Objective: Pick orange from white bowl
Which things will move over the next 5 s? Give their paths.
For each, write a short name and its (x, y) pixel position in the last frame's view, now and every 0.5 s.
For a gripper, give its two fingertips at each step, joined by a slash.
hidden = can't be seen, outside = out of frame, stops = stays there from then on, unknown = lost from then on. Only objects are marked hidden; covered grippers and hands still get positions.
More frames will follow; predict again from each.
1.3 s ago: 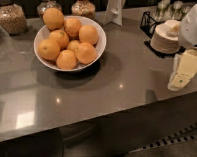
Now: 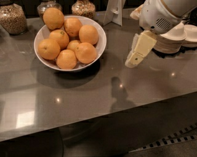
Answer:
robot gripper with cream fingers: (131, 66)/(127, 62) (114, 61)/(111, 57) (97, 55)/(95, 51) (88, 49)/(86, 44) (73, 39)/(73, 33) (66, 31)/(66, 25) (59, 24)/(60, 17) (54, 25)/(56, 17) (50, 26)/(52, 16) (49, 27)/(50, 16) (48, 29)/(50, 16)

